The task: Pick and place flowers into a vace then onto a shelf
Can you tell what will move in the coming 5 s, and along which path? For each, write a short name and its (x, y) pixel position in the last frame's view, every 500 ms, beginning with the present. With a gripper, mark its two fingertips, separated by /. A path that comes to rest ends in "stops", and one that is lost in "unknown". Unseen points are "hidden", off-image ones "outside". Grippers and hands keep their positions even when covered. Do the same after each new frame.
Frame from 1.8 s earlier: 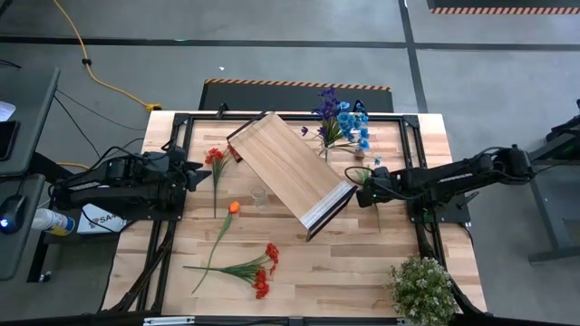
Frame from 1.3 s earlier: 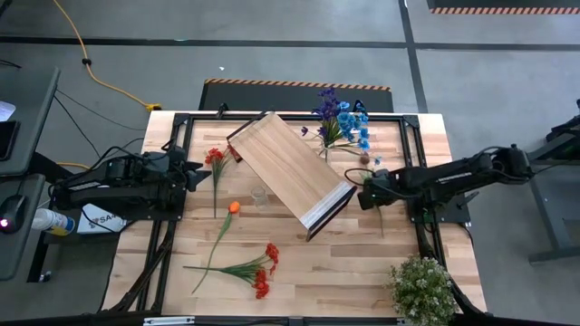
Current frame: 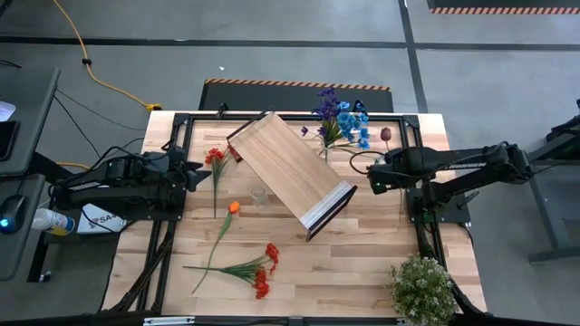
dark red tulip: (392, 168) (389, 160) (387, 146) (395, 112) (386, 85) (362, 71) (337, 56) stops
robot's right gripper: (399, 179)/(399, 179) (395, 172)/(395, 172) (390, 160)/(390, 160) (394, 134)/(394, 134) (414, 96)/(414, 96) (388, 72)/(388, 72) (346, 79)/(346, 79) (340, 77)/(340, 77) (340, 82)/(340, 82) (337, 80)/(337, 80) (332, 75)/(332, 75)

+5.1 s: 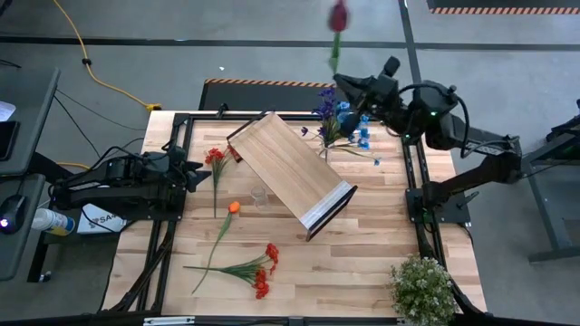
dark red tulip: (335, 58) (338, 92) (308, 104) (303, 103) (308, 104) (314, 104) (320, 104) (324, 109) (324, 108) (322, 109) (317, 112)
robot's right gripper: (335, 77)/(335, 77) (335, 106)/(335, 106) (311, 116)/(311, 116) (312, 116)/(312, 116) (314, 121)/(314, 121) (318, 119)/(318, 119) (324, 117)/(324, 117) (326, 118)/(326, 118) (326, 118)/(326, 118) (324, 117)/(324, 117) (321, 116)/(321, 116)

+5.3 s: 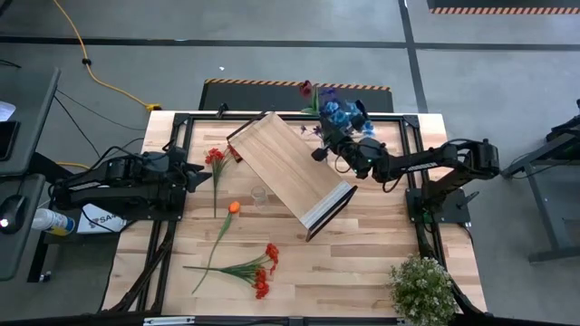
dark red tulip: (314, 114) (314, 112) (314, 110) (314, 111) (318, 120) (320, 128) (318, 137) (321, 141) stops
robot's left gripper: (203, 168)/(212, 174) (203, 168)/(212, 174) (203, 168)/(212, 174) (203, 168)/(212, 174) (203, 168)/(212, 174) (203, 168)/(212, 175) (203, 168)/(212, 175) (203, 168)/(212, 175) (203, 168)/(212, 175) (204, 171)/(212, 178) (203, 182)/(211, 187)
robot's right gripper: (320, 118)/(320, 118) (319, 122)/(319, 122) (319, 120)/(319, 120) (321, 124)/(321, 124) (325, 130)/(325, 130) (325, 135)/(325, 135) (323, 139)/(326, 137) (320, 143)/(325, 139) (317, 148)/(322, 143) (312, 152)/(317, 147) (307, 142)/(313, 136)

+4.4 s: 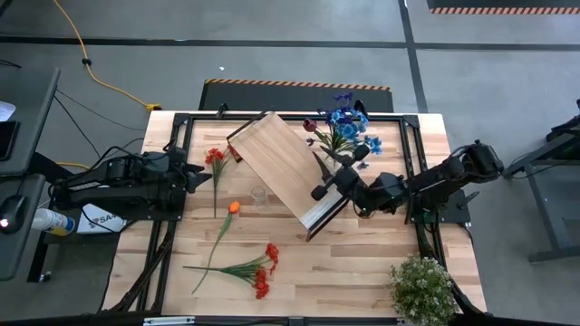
robot's left gripper: (204, 169)/(212, 176) (204, 179)/(211, 186) (203, 183)/(212, 187) (205, 184)/(219, 186) (204, 178)/(220, 181) (204, 179)/(221, 183) (207, 180)/(224, 184) (207, 183)/(224, 186) (209, 184)/(224, 187) (214, 186)/(222, 187) (212, 188)/(215, 188)
robot's right gripper: (313, 153)/(319, 147) (305, 147)/(311, 140) (315, 123)/(322, 116) (319, 117)/(326, 110) (319, 117)/(327, 110) (316, 122)/(323, 114) stops

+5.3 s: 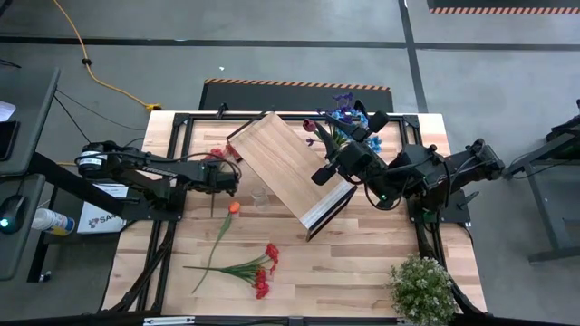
red flower sprig: (217, 170) (209, 168) (207, 160) (202, 146) (198, 124) (199, 102) (214, 96) (227, 98) (241, 112) (251, 127) (262, 142)
robot's left gripper: (209, 188)/(212, 188) (200, 185)/(203, 185) (206, 177)/(208, 177) (205, 165)/(207, 165) (202, 143)/(204, 143) (203, 125)/(206, 125) (215, 121)/(218, 121) (230, 121)/(231, 122) (237, 135)/(239, 137) (248, 147)/(250, 150) (255, 154)/(257, 157)
robot's right gripper: (317, 122)/(324, 115) (317, 122)/(324, 115) (317, 122)/(324, 115) (317, 122)/(324, 115) (317, 122)/(324, 115) (317, 122)/(323, 115) (317, 122)/(324, 115) (317, 122)/(324, 115) (320, 119)/(327, 112) (324, 106)/(332, 100) (333, 95)/(342, 88)

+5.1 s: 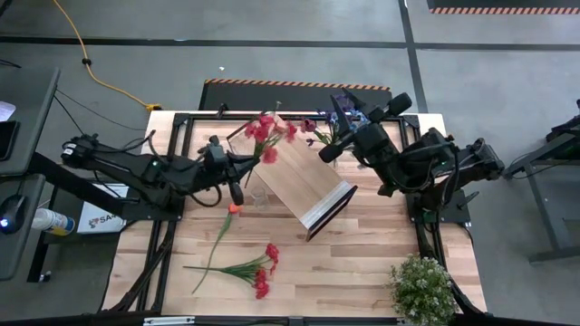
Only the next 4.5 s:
red flower sprig: (265, 146) (265, 149) (265, 151) (264, 154) (264, 156) (264, 158) (265, 158) (265, 160) (266, 165) (266, 165)
robot's left gripper: (258, 155)/(260, 158) (265, 160)/(267, 163) (263, 165)/(264, 167) (260, 166)/(261, 169) (256, 168)/(257, 171) (260, 171)/(262, 174) (260, 172)/(262, 176) stops

